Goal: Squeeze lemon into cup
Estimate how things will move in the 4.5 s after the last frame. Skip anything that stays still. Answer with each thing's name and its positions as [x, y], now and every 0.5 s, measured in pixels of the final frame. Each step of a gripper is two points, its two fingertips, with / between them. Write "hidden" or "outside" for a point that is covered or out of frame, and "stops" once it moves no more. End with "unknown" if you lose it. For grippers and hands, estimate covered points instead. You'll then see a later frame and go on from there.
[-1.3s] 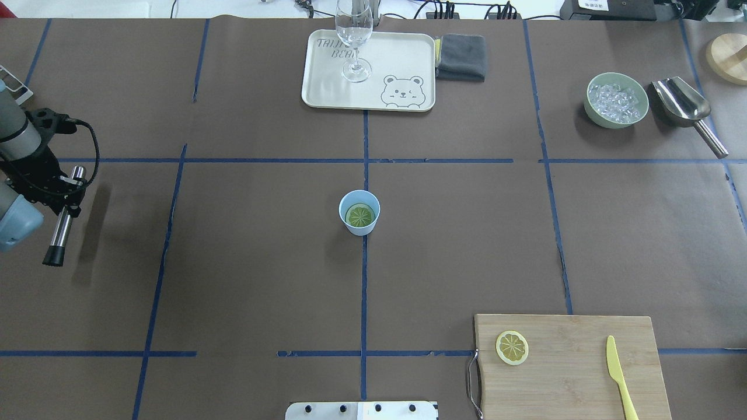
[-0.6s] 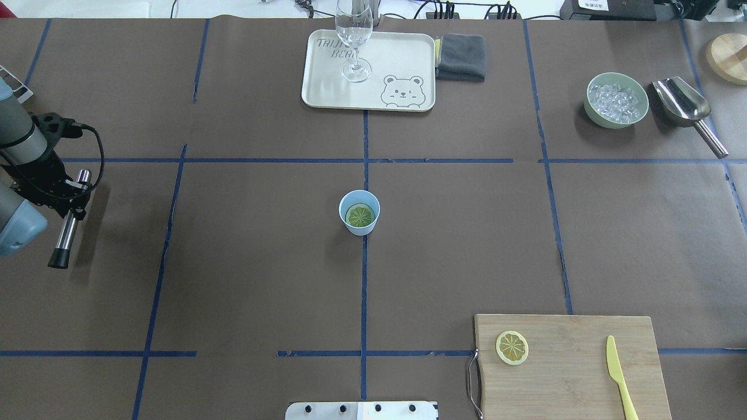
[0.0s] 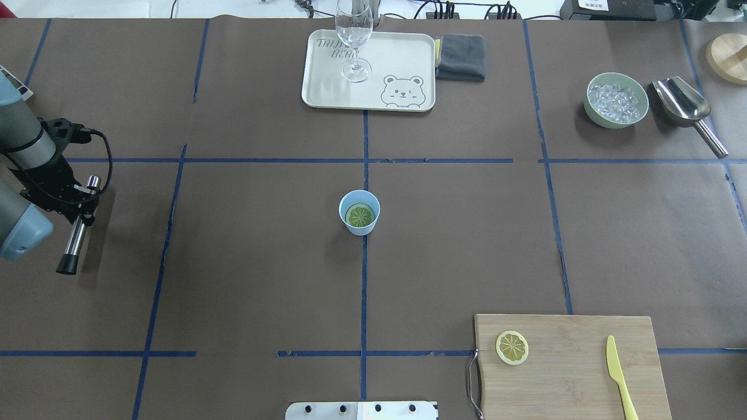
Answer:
robot's left gripper: [84, 226]/[96, 227] [87, 230]/[101, 232] [72, 225]/[113, 229] [71, 199]/[113, 204] [11, 121]/[57, 124] outside outside outside stops

